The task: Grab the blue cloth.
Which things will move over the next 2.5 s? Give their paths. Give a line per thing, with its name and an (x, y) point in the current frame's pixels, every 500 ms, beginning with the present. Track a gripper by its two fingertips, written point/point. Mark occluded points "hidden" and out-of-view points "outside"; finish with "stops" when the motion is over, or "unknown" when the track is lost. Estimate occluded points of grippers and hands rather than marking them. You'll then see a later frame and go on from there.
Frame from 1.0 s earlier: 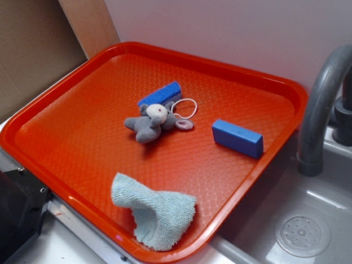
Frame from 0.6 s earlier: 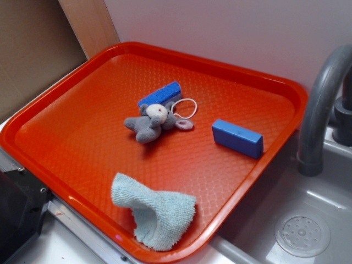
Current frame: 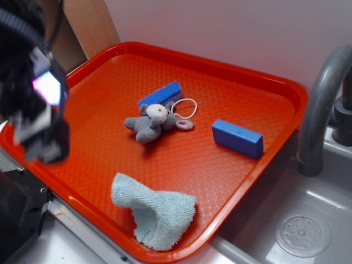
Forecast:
light blue cloth: (155, 210) (155, 210) (155, 210) (150, 211) (144, 211) (138, 212)
black robot gripper: (59, 98)/(63, 131) (95, 145)/(81, 192) (116, 153)/(107, 198) (141, 174)/(135, 211) (152, 193)/(148, 215) (162, 208)/(158, 219)

